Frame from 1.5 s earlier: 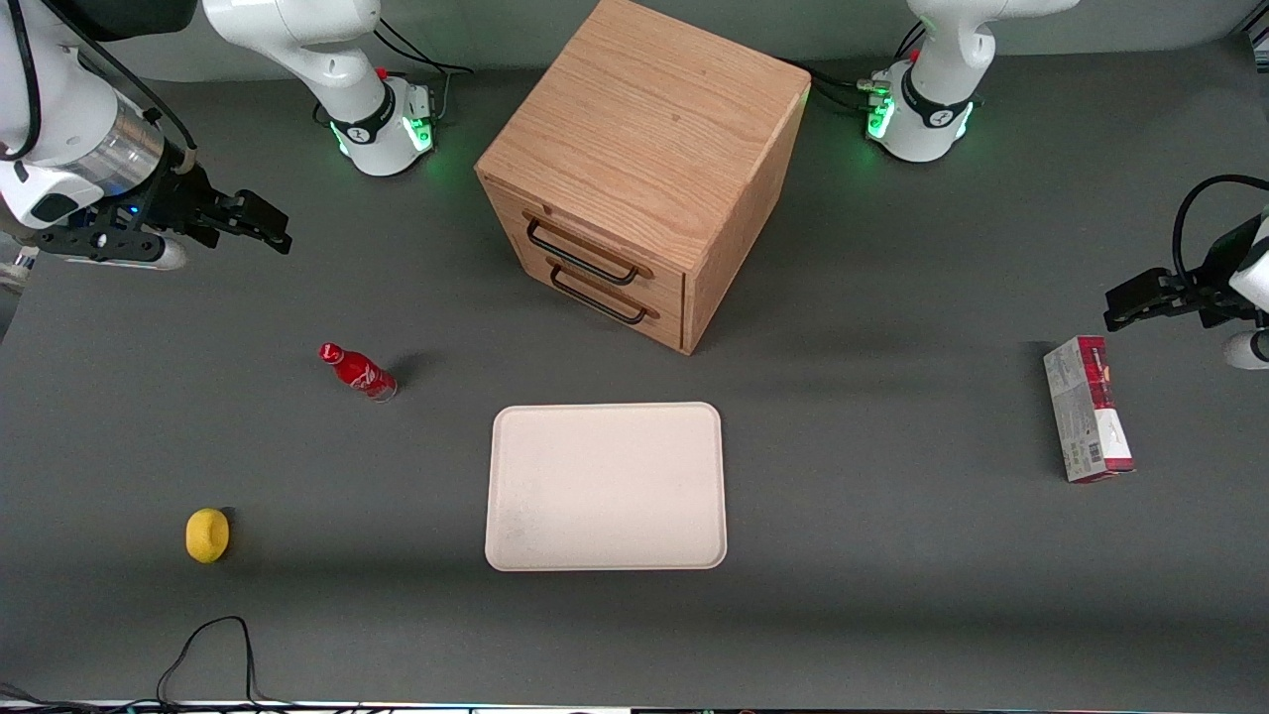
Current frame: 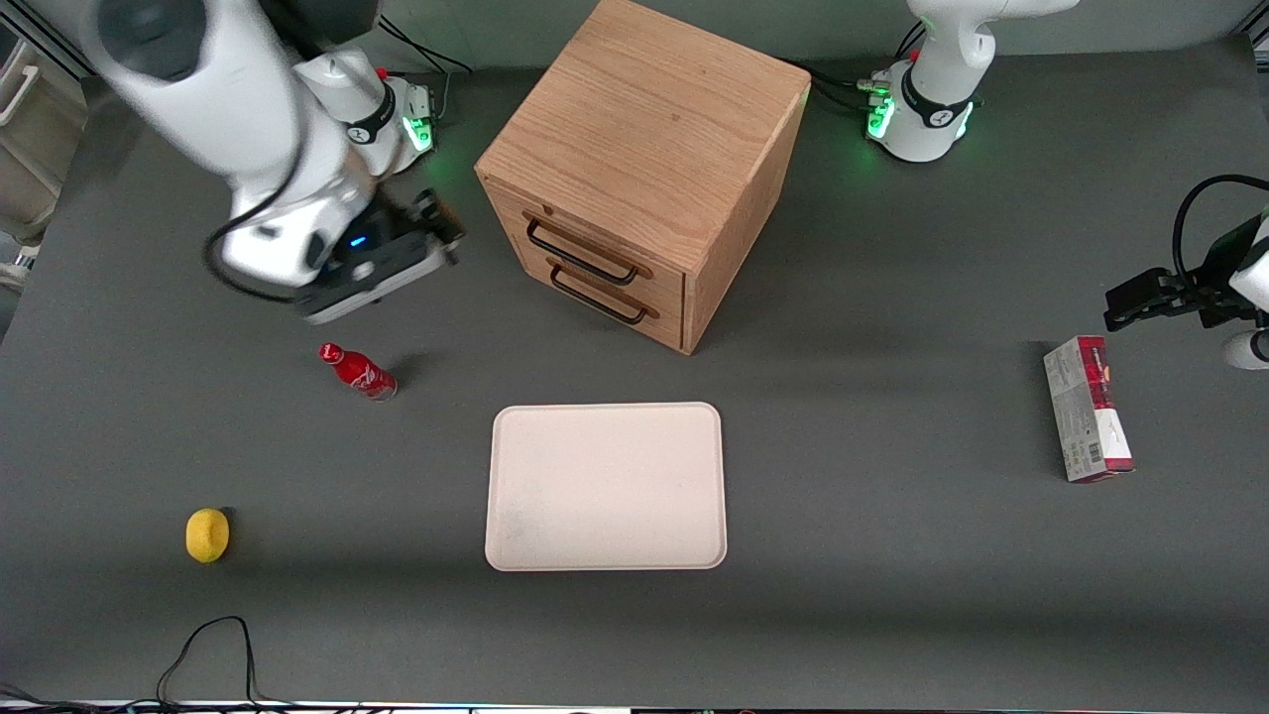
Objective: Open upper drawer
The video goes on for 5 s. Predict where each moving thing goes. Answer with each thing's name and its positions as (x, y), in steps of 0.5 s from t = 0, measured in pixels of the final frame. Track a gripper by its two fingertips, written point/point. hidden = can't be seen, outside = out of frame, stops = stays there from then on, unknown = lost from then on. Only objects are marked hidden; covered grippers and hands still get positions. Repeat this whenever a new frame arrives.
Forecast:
wooden upper drawer with black handle: (631, 190) (631, 190) (631, 190) (631, 190) (627, 196) (623, 202) (610, 223) (582, 264) (559, 299) stops
gripper: (379, 295)/(450, 260) (513, 245)/(564, 196) (548, 296)/(578, 239) (567, 303)/(593, 246) (567, 312)/(589, 252) (561, 318)/(582, 259) (524, 353)/(546, 295) (488, 386)/(516, 328) (433, 424)/(471, 367) (355, 467)/(406, 410) (157, 401)/(230, 364)

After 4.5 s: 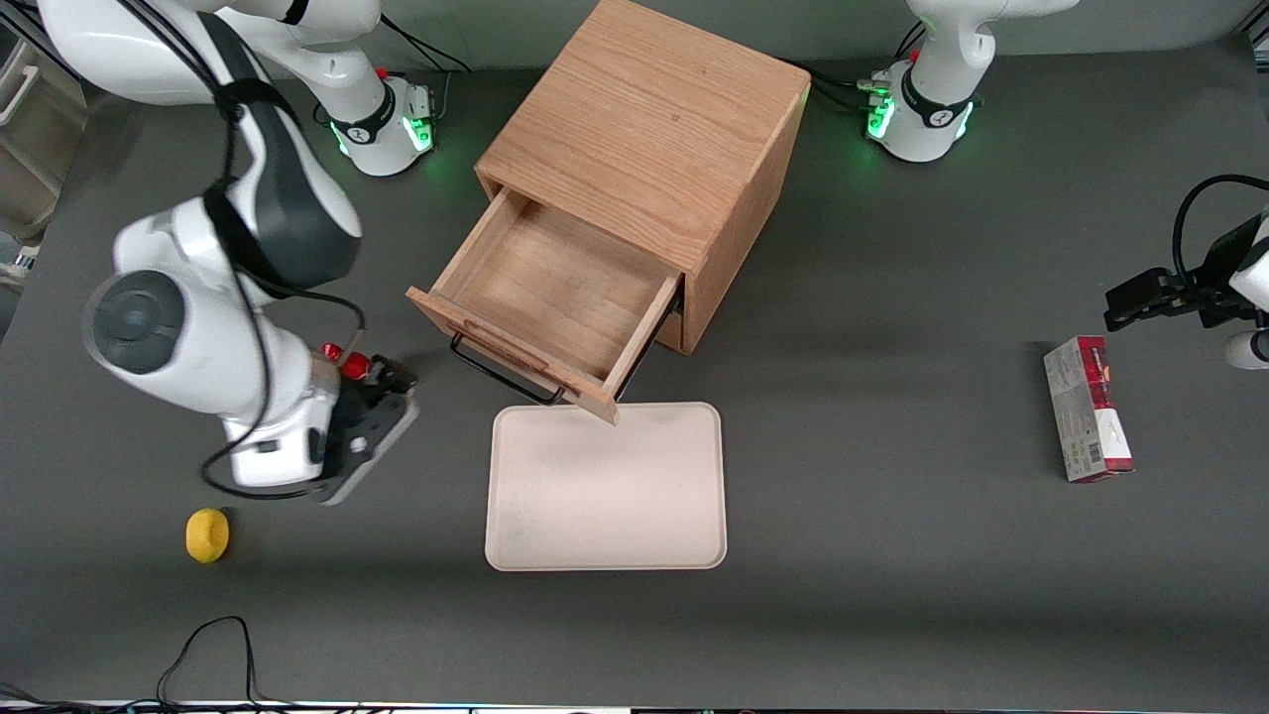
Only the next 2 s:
gripper: (361, 464)/(411, 407) (165, 407)/(237, 368) (127, 273)/(200, 265) (141, 255)/(214, 249) (158, 267)/(230, 262)

